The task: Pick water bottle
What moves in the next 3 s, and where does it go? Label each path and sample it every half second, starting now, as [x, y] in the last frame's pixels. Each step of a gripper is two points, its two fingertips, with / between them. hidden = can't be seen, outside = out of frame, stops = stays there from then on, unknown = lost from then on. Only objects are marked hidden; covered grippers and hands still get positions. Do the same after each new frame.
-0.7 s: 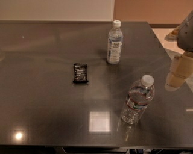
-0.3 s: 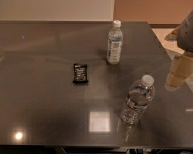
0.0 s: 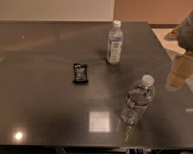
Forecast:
clear water bottle with red-striped label: [138, 100] [138, 100] [138, 100] [138, 100] [136, 99] [136, 96] [137, 91]
robot gripper: [164, 38]/[170, 89] [159, 42]/[171, 95] [150, 49]/[168, 104] [139, 58]/[161, 115] [133, 70]/[150, 111] [131, 78]/[141, 101] [132, 73]/[141, 95]

